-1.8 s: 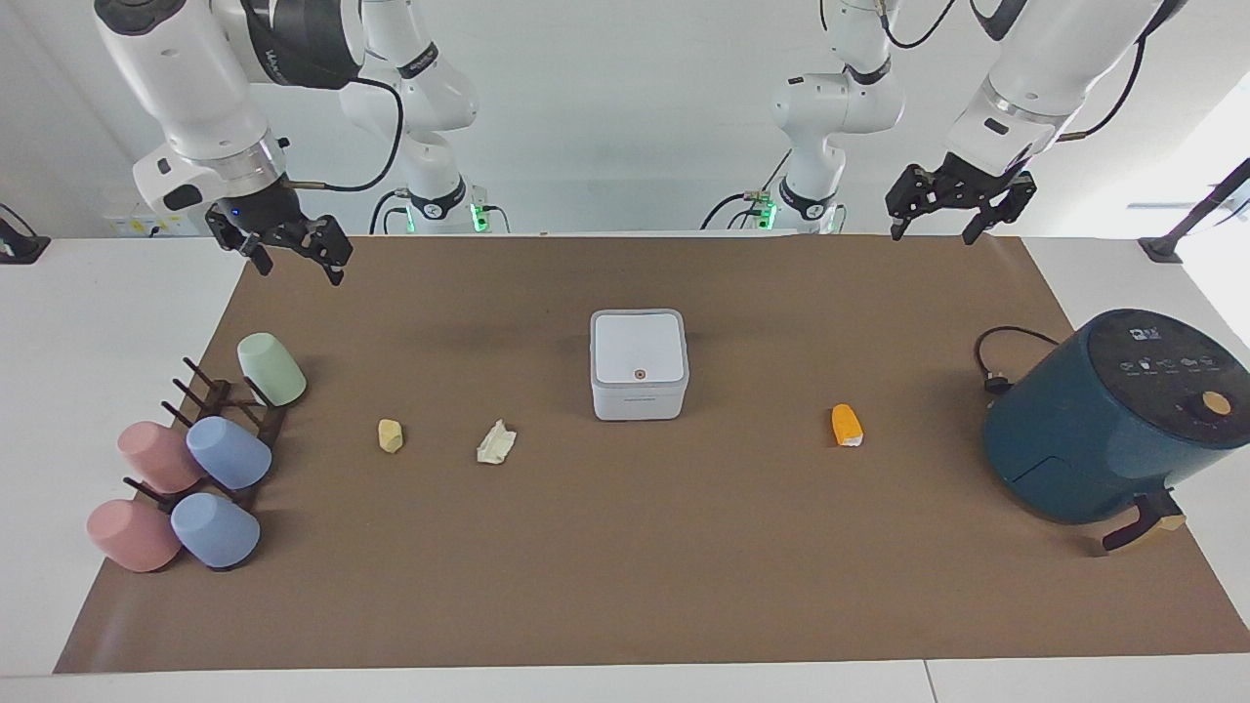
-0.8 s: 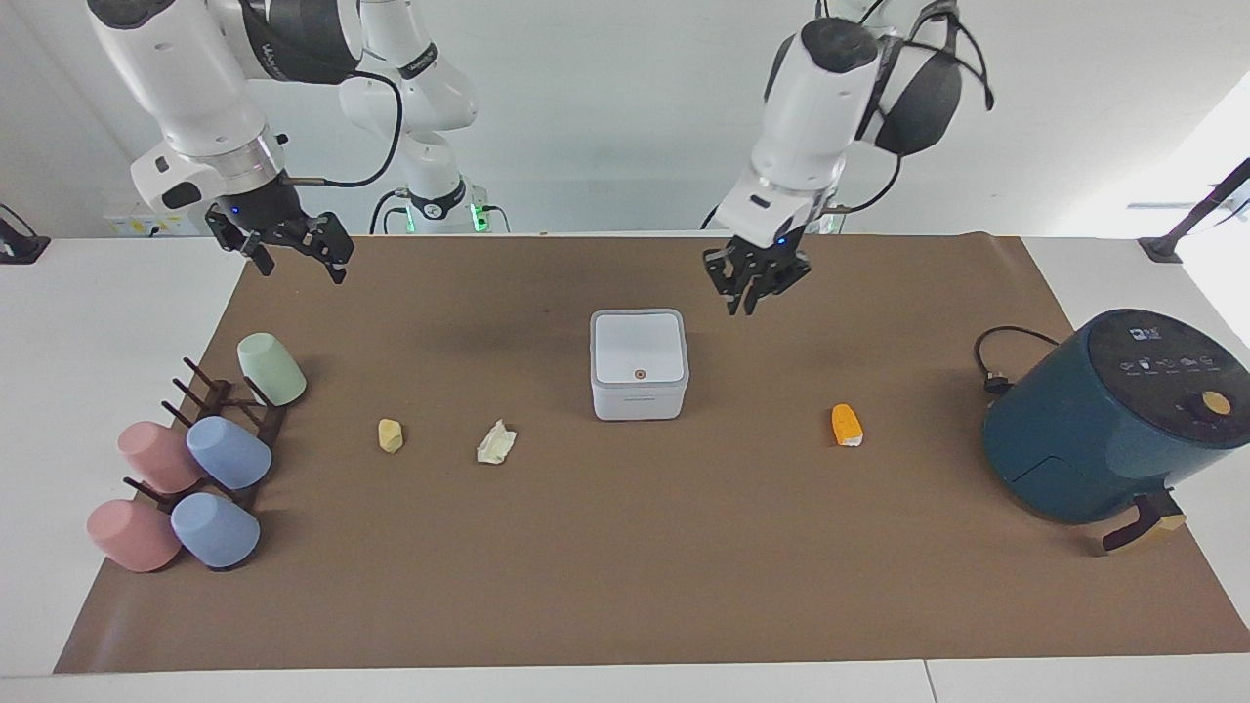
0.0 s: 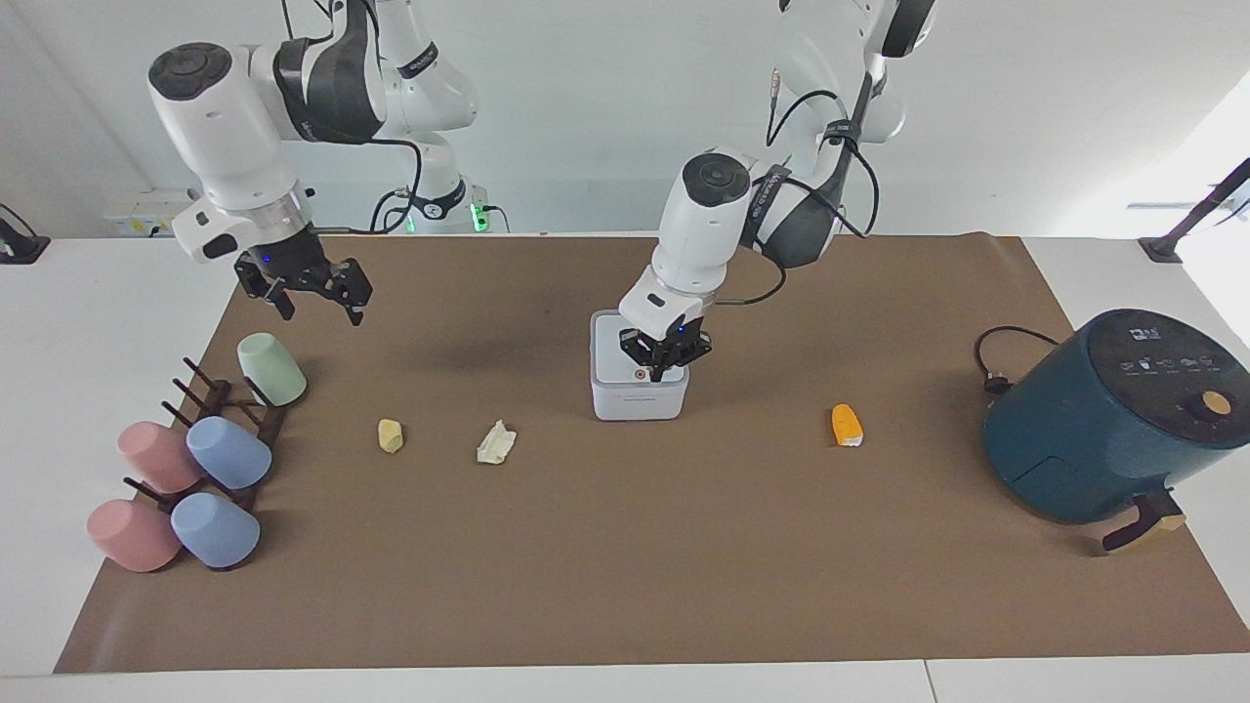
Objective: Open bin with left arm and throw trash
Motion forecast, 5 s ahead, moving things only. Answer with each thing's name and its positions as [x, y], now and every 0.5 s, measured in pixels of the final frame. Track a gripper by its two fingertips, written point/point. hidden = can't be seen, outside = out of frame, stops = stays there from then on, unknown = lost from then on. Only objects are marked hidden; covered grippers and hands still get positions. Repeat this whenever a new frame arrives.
pale yellow scrap: [391, 435] [391, 435] [391, 435] [390, 435] [388, 438] [404, 421] [472, 384] [567, 357] [633, 349] [630, 377] [611, 376]
orange scrap: [846, 424] [846, 424] [846, 424] [846, 424] [846, 424] [846, 424] [846, 424] [846, 424] [854, 430] [851, 423] [791, 391]
robot's left gripper: [654, 382]/[655, 382] [640, 377]/[640, 377] [638, 378]/[638, 378] [646, 364]/[647, 364] [771, 325]/[772, 325] [831, 384]/[870, 385] [831, 424]/[884, 427] [826, 436]/[878, 441] [841, 443]/[860, 444] [855, 439]/[876, 441] [762, 402]/[784, 401]
robot's right gripper: [293, 318]/[357, 322] [326, 391]/[386, 384] [345, 418]/[401, 407] [355, 436]/[402, 425] [367, 441]/[399, 434] [391, 428]/[394, 428] [474, 367]/[477, 367] [565, 353]/[568, 353] [635, 342]/[638, 342] [611, 329]/[655, 326] [524, 374]/[581, 368]

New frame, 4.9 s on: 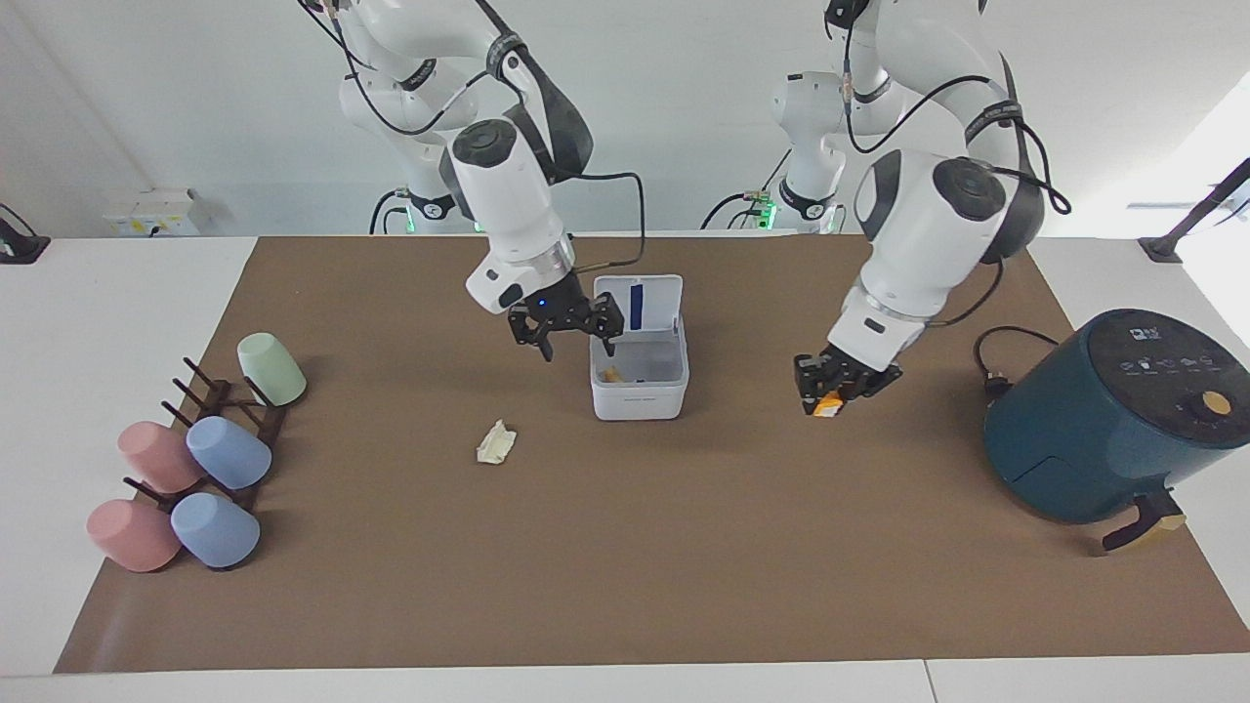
crumpled white paper: [496, 443] [496, 443] [495, 442] [495, 438] [518, 411] [583, 362] [627, 354] [630, 361] [617, 353] stops
orange scrap: [828, 400] [668, 360] [649, 370] [639, 381] stops
robot's left gripper: [809, 412]/[832, 412] [651, 375]/[673, 377] [638, 377]/[660, 378] [627, 363]/[682, 367] [785, 365]/[842, 357] [933, 327]/[995, 327] [926, 283]/[991, 284] [932, 271]/[999, 272] stops
robot's right gripper: [551, 358]/[608, 353] [485, 409]/[540, 404] [472, 442]/[526, 432] [482, 448]/[499, 444] [496, 421]/[499, 420] [575, 368]/[577, 368] [632, 348]/[634, 348] [620, 341]/[656, 344] [542, 359]/[599, 360] [526, 365]/[583, 366] [516, 370]/[576, 370]

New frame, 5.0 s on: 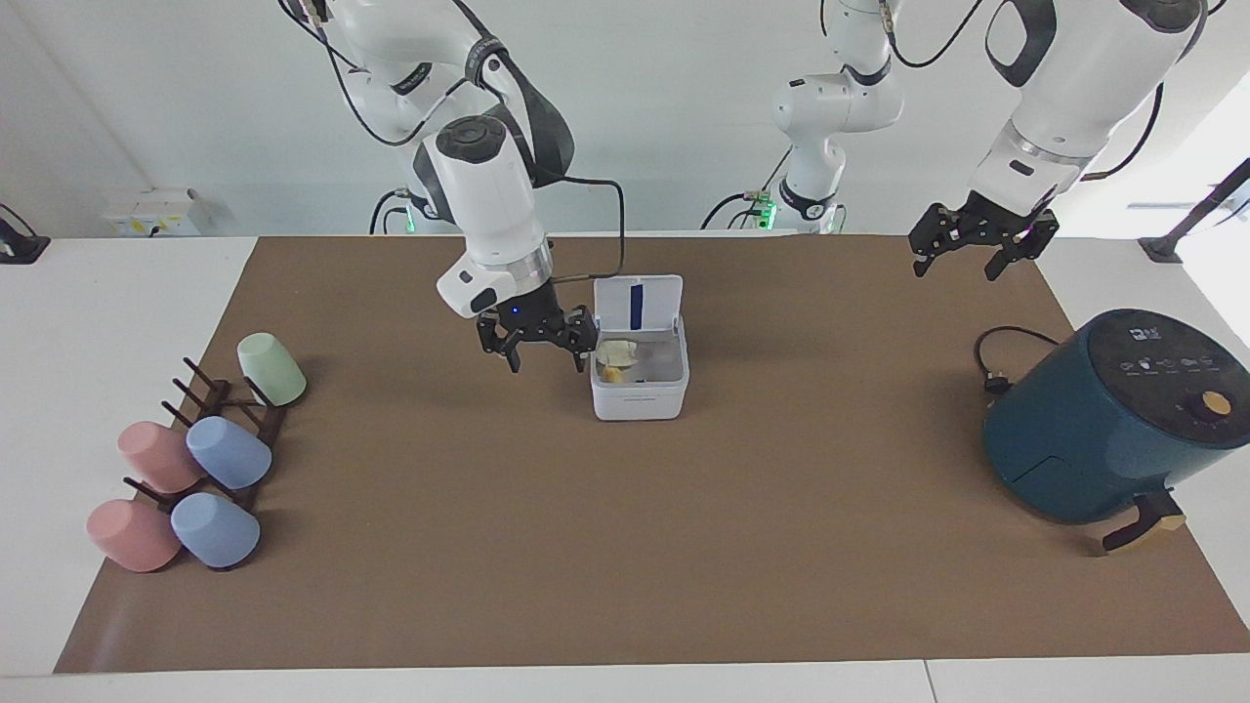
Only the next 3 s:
robot's right gripper: [519, 369]/[578, 369] [408, 391]/[471, 395] [287, 340]/[356, 346] [245, 248]/[315, 257] [244, 224]/[313, 231] [245, 247]/[315, 255] [251, 247]/[320, 255]

